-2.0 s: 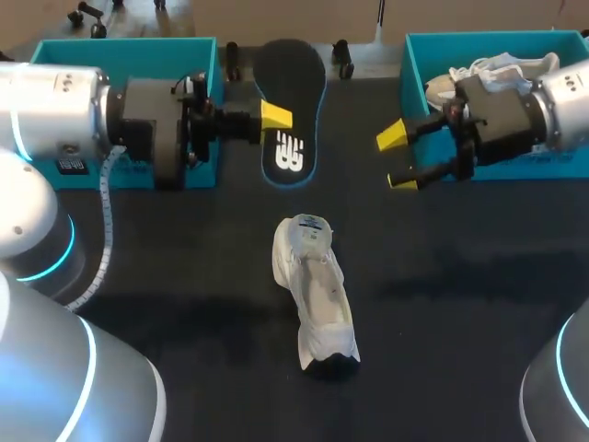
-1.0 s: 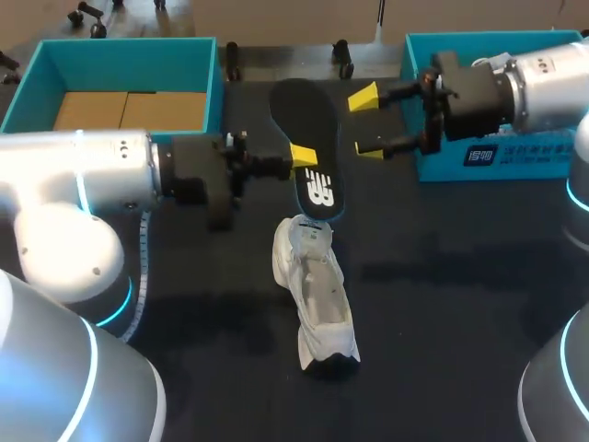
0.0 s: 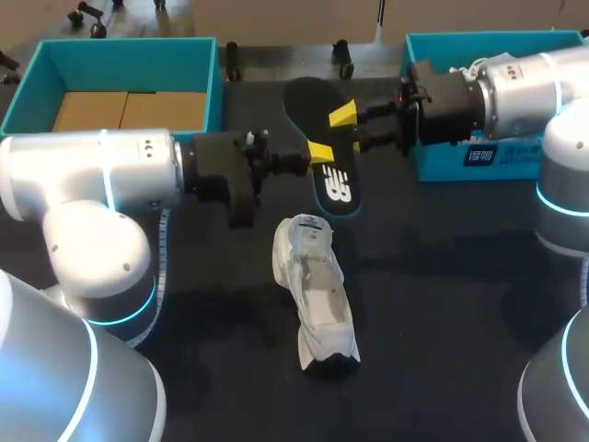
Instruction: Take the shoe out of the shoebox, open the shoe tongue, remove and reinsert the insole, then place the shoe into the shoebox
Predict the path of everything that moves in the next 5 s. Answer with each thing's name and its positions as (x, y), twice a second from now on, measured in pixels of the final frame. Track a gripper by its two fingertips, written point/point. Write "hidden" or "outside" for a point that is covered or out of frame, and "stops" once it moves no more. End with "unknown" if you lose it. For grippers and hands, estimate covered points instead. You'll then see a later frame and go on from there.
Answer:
black insole with white logo: (322, 145) (326, 148) (326, 146) (327, 148) (329, 158) (331, 171) stops
robot's left gripper: (332, 156)/(331, 157) (335, 158)/(334, 159) (335, 158)/(334, 159) (333, 153)/(326, 169) (282, 129)/(260, 167) (261, 117)/(228, 151) (265, 83)/(226, 120) (300, 73)/(250, 101) (332, 72)/(276, 91) (349, 73)/(290, 87) (337, 52)/(279, 70)
robot's right gripper: (330, 123)/(333, 139) (332, 128)/(334, 140) (334, 132)/(334, 135) (334, 134)/(334, 136) (339, 159)/(339, 160) stops

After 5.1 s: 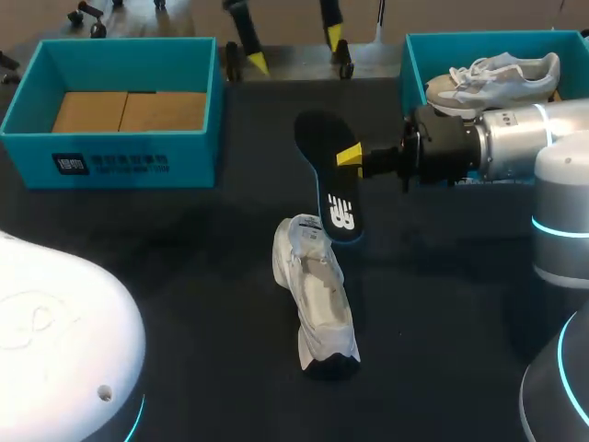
black insole with white logo: (331, 174) (331, 174) (331, 174) (331, 174) (331, 174) (330, 174) (321, 175) (317, 177) (317, 179) (317, 180) (289, 199)
robot's left gripper: (328, 49)/(270, 70) (293, 75)/(241, 108) (268, 70)/(230, 116) (268, 94)/(246, 145) (272, 111)/(259, 159) (277, 118)/(274, 164) (296, 123)/(296, 167) (312, 140)/(312, 162) (320, 148)/(319, 158) (321, 153)/(320, 156) (292, 169)/(292, 172)
robot's right gripper: (337, 162)/(337, 164) (337, 162)/(337, 164) (337, 162)/(337, 164) (337, 162)/(337, 164) (337, 162)/(337, 164) (337, 162)/(337, 164) (326, 162)/(326, 163) (324, 165)/(324, 166) (323, 167)/(323, 169) (328, 164)/(329, 177) (365, 168)/(374, 199)

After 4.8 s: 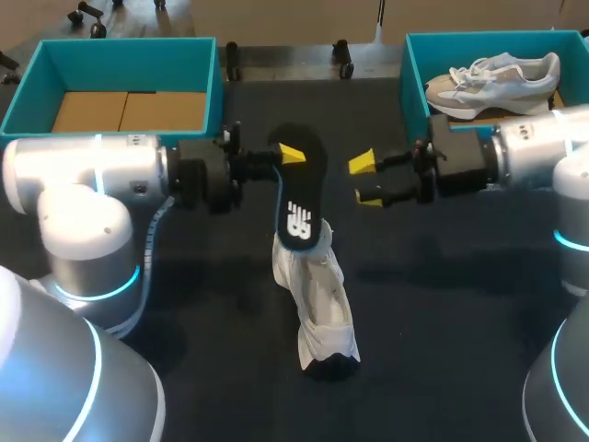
black insole with white logo: (299, 186) (273, 218) (258, 242) (257, 262) (265, 285) (274, 308) (278, 316) (282, 321) (287, 324) (291, 326) (297, 323)
robot's left gripper: (303, 159)/(303, 162) (283, 191)/(282, 194) (266, 228)/(265, 232) (282, 255)/(280, 259) (278, 272)/(277, 276) (295, 298)/(293, 302) (303, 310)/(301, 314) (301, 320)/(300, 324) (301, 318)/(300, 322) (318, 320)/(317, 324) (320, 316)/(319, 320)
robot's right gripper: (350, 171)/(357, 196) (370, 175)/(381, 199) (407, 207)/(412, 207) (403, 233)/(408, 217) (401, 261)/(401, 224) (388, 304)/(388, 255) (382, 316)/(381, 267) (373, 330)/(370, 283) (368, 333)/(366, 287) (368, 333)/(365, 287) (377, 327)/(370, 282)

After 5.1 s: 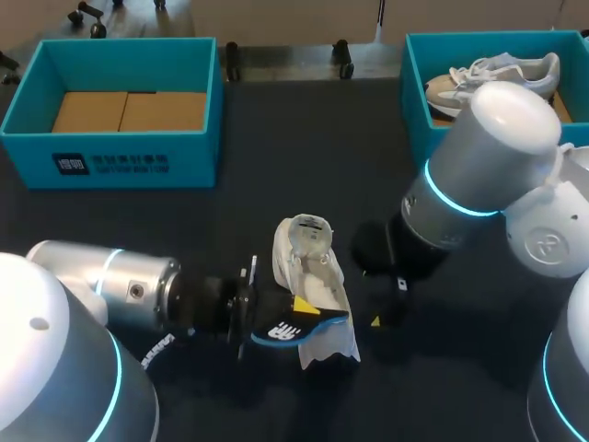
black insole with white logo: (298, 322) (304, 314) (312, 313) (320, 316) (327, 317) (328, 312) (329, 306) (331, 303) (333, 308) (335, 312) (337, 308)
robot's left gripper: (319, 315)/(319, 319) (320, 313)/(320, 317) (326, 311)/(326, 315) (331, 312)/(331, 316) (334, 309)/(334, 313) (332, 305)/(332, 309) (329, 301)/(329, 305) (334, 300)/(334, 303) (326, 297)/(327, 310) (336, 300)/(337, 314) (342, 304)/(343, 308)

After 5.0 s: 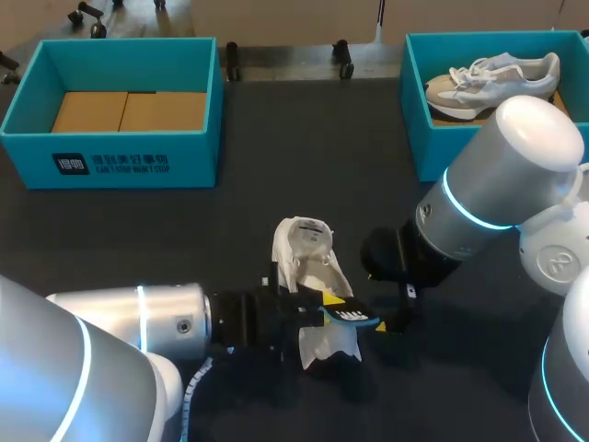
black insole with white logo: (337, 308) (337, 307) (335, 302) (332, 298) (330, 296) (331, 292) (325, 285) (325, 290) stops
robot's left gripper: (342, 304)/(343, 308) (340, 301)/(340, 304) (341, 295)/(341, 303) (343, 294)/(343, 305) (342, 304)/(342, 307) (340, 299)/(340, 301) (345, 290)/(345, 308) (337, 302)/(337, 305) (338, 298)/(338, 305) (343, 302)/(343, 311) (337, 301)/(336, 305)

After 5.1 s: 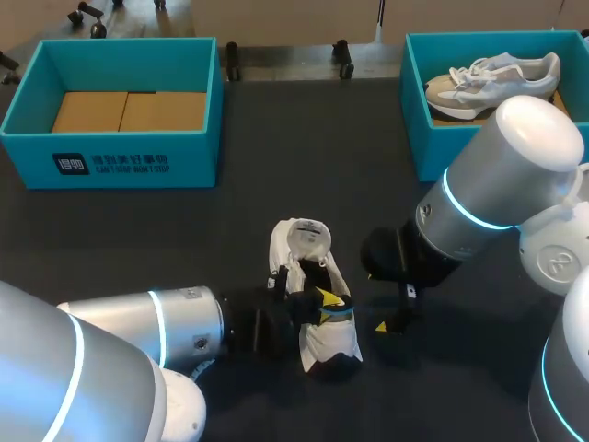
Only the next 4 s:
robot's left gripper: (337, 301)/(337, 304) (346, 288)/(345, 309) (339, 305)/(339, 309) (336, 300)/(335, 304) (345, 288)/(341, 313) (334, 309)/(334, 312) (340, 308)/(338, 314) (333, 284)/(318, 326) (318, 281)/(301, 320)
robot's right gripper: (382, 329)/(375, 282) (382, 329)/(375, 282) (382, 329)/(375, 282) (382, 329)/(375, 282) (382, 329)/(375, 282) (382, 329)/(375, 282) (382, 329)/(375, 282) (382, 329)/(375, 282) (394, 321)/(388, 275)

